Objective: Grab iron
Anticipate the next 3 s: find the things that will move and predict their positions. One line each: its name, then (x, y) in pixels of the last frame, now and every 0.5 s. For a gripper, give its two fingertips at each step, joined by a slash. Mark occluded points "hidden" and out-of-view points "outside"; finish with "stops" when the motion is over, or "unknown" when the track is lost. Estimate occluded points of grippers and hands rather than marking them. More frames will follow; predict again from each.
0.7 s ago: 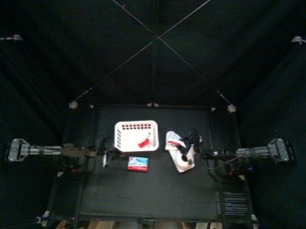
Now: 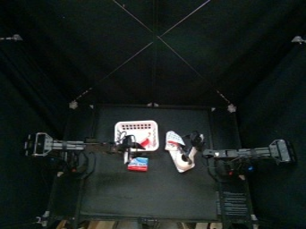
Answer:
left gripper: (145, 149)/(142, 155) (163, 136)/(161, 148) (167, 136)/(166, 148) (172, 136)/(170, 148) (173, 136)/(172, 148) stops
right gripper: (182, 138)/(178, 145) (189, 140)/(185, 147) stops

